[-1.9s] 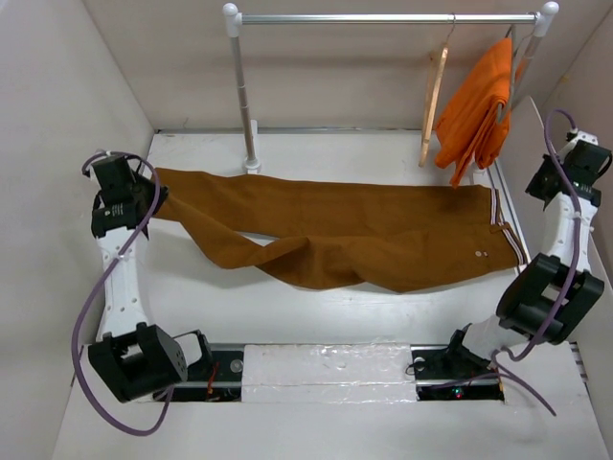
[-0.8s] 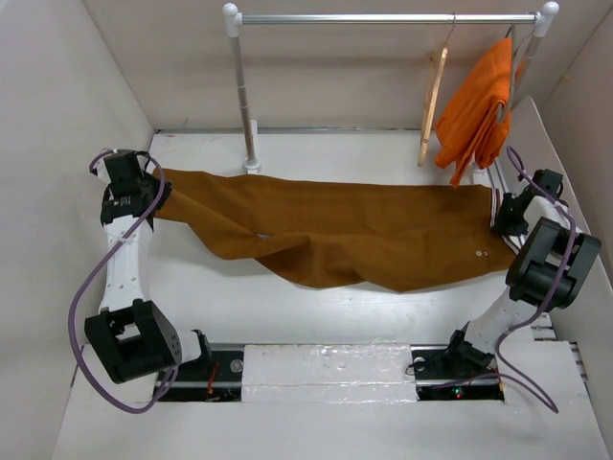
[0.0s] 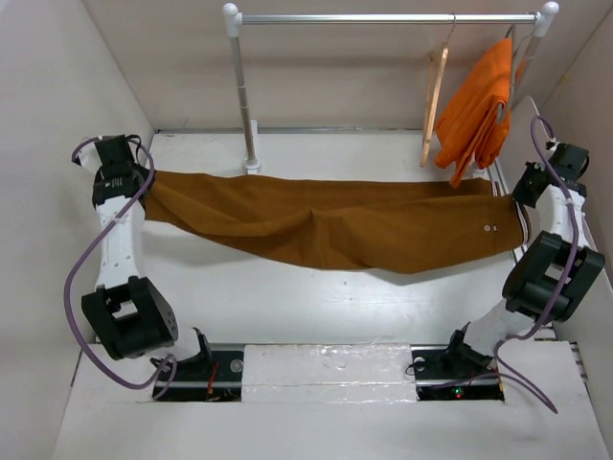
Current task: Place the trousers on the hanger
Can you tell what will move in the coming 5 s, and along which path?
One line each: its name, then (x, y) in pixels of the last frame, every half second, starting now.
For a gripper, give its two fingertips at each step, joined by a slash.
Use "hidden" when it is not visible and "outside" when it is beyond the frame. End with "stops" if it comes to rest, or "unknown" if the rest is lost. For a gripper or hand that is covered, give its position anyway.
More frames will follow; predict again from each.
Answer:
brown trousers: (345, 220) (343, 214) (341, 210) (340, 208) (340, 209) (340, 209) (340, 210) (337, 210) (333, 211) stops
robot's left gripper: (144, 182)/(145, 179) (144, 166)/(146, 164) (137, 184)/(139, 182) (144, 180)/(147, 177) (136, 195)/(150, 176) (151, 211)/(158, 199) (150, 206)/(152, 203) (130, 216)/(146, 194) (230, 185)/(238, 178) (198, 199)/(203, 192) (172, 204)/(179, 196)
robot's right gripper: (517, 197)/(517, 197) (510, 195)/(510, 195) (508, 186)/(508, 186) (503, 184)/(503, 184) (510, 172)/(512, 173) (436, 200)/(452, 203) (406, 229)/(422, 226) (417, 234)/(438, 233) (462, 239)/(482, 255) (471, 239)/(473, 241) (489, 238)/(489, 238)

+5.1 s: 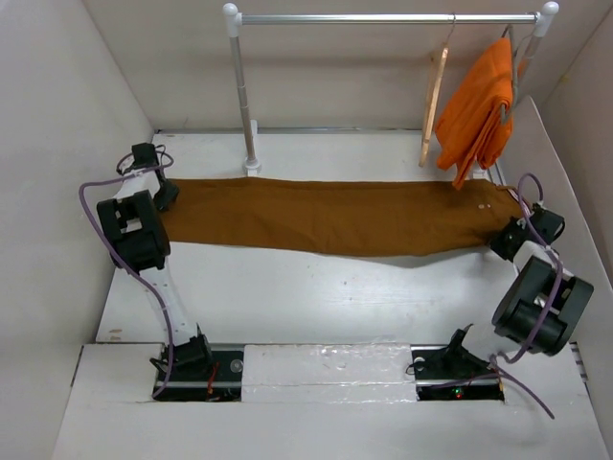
brown trousers: (331, 216) (333, 234) (332, 234) (334, 237) (336, 245) (331, 249) (326, 250) (320, 250) (335, 248) (380, 241) (335, 247)
wooden hanger: (434, 96) (432, 96) (434, 96) (432, 96) (434, 96) (432, 96) (434, 96) (432, 96) (432, 96) (431, 96) (429, 83)
robot's left gripper: (165, 209)/(172, 202) (149, 225)/(161, 206) (144, 263)/(160, 240) (157, 253)/(158, 251) (152, 259)/(154, 257) (131, 272)/(148, 252) (249, 214)/(274, 203) (319, 267)/(331, 267) (335, 283)/(341, 284) (397, 287)/(401, 288) (247, 197)/(252, 194)
robot's right gripper: (490, 244)/(490, 244) (486, 241)/(501, 254) (469, 237)/(489, 255) (478, 239)/(492, 255) (488, 250)/(491, 253) (493, 252)/(512, 273) (501, 250)/(518, 275) (514, 238)/(515, 239) (498, 191)/(500, 192) (517, 144)/(519, 144) (365, 145)/(367, 145)

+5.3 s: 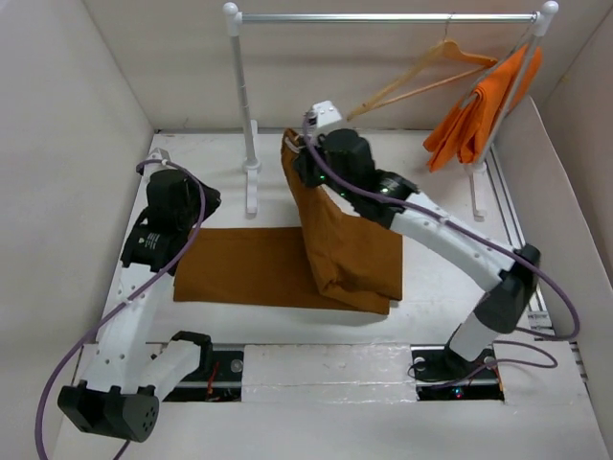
brown trousers: (303, 251) (271, 261) (267, 263) (267, 263) (267, 263) (267, 263) (271, 268) (272, 268) (275, 261) (270, 249) (270, 249)
wooden hanger: (428, 75) (423, 87) (425, 89) (425, 87) (425, 86) (424, 86) (426, 84) (428, 84) (428, 86) (424, 88) (424, 90)
robot's left gripper: (211, 195)/(216, 191) (157, 153)/(164, 146) (186, 212)/(195, 204) (197, 266)/(216, 243) (157, 290)/(166, 257) (175, 275)/(176, 272) (176, 287)/(178, 279) (194, 256)/(206, 233) (221, 264)/(230, 243) (218, 244)/(223, 235) (276, 179)/(279, 177)
robot's right gripper: (294, 161)/(295, 160) (196, 226)/(201, 222) (244, 251)/(244, 251) (316, 259)/(326, 249) (338, 273)/(346, 261) (366, 261)/(384, 249) (354, 250)/(367, 244) (362, 252)/(364, 252) (370, 250)/(370, 250) (374, 239)/(387, 238) (398, 121)/(418, 114)

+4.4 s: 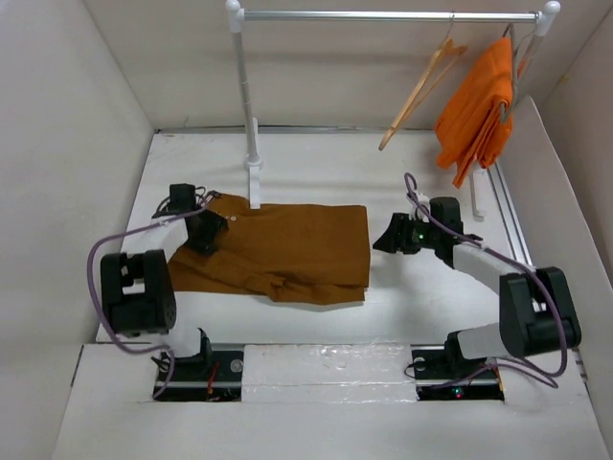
wooden hanger: (424, 88) (424, 90) (424, 91) (429, 86) (431, 69) (418, 95) (413, 126) (409, 161) (412, 179) (397, 213) (380, 239)
robot's left gripper: (217, 247)/(226, 229) (267, 187)/(269, 186) (296, 205)/(308, 204) (297, 215)/(309, 214) (299, 209)/(317, 207) (330, 151)/(358, 149) (366, 147)/(394, 139) (377, 164)/(397, 155) (391, 169)/(408, 162) (396, 194)/(399, 193) (371, 239)/(375, 238)
robot's right gripper: (373, 247)/(385, 247) (397, 137)/(410, 131) (397, 96)/(422, 101) (396, 98)/(418, 103) (392, 112)/(398, 113) (401, 127)/(407, 127) (406, 165)/(412, 164) (403, 201)/(409, 199) (406, 213)/(411, 212) (403, 239)/(421, 233) (397, 243)/(397, 243)

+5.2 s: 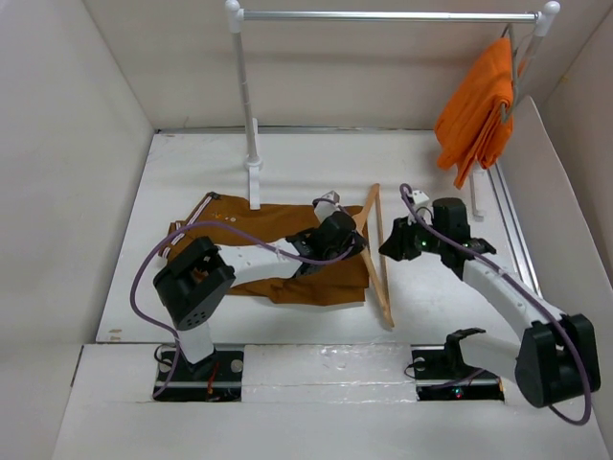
brown trousers: (270, 249) (270, 250) (281, 253) (332, 256) (341, 253) (347, 248) (348, 243) (355, 192) (361, 192) (360, 187) (394, 138)
wooden hanger: (373, 249) (369, 247) (366, 247) (354, 245) (336, 251) (334, 248) (340, 233) (354, 174) (362, 165) (360, 158) (399, 108)
robot's left gripper: (363, 242)/(366, 241) (359, 242)/(363, 240) (358, 240)/(361, 239) (344, 240)/(347, 239) (324, 244)/(328, 242) (328, 244)/(332, 243) (333, 221)/(337, 220) (347, 153)/(352, 152) (356, 161)/(361, 161) (327, 112)/(374, 112) (267, 152)/(308, 147)
robot's right gripper: (379, 249)/(386, 246) (358, 251)/(369, 248) (365, 252)/(365, 252) (418, 231)/(418, 231) (427, 237)/(427, 237) (428, 229)/(428, 229) (418, 217)/(436, 218) (355, 201)/(371, 183) (333, 207)/(337, 205) (331, 174)/(334, 174) (375, 107)/(377, 108)

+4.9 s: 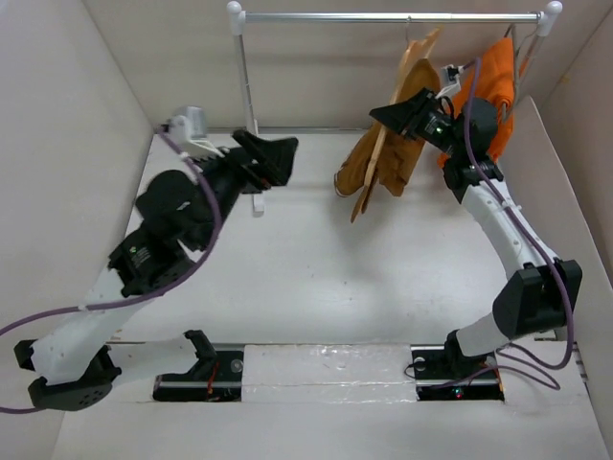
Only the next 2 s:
brown trousers: (391, 138) (412, 139) (424, 136) (421, 141) (418, 150)
wooden hanger: (395, 110) (424, 96) (442, 94) (440, 100) (437, 108)
robot's left gripper: (261, 144)/(302, 139) (297, 205)/(335, 204) (299, 211)/(336, 210) (300, 212)/(337, 209) (308, 187)/(348, 184)
robot's right gripper: (372, 109)/(374, 110) (401, 86)/(402, 89) (420, 81)/(421, 84) (423, 84)/(426, 92) (458, 75)/(482, 83)

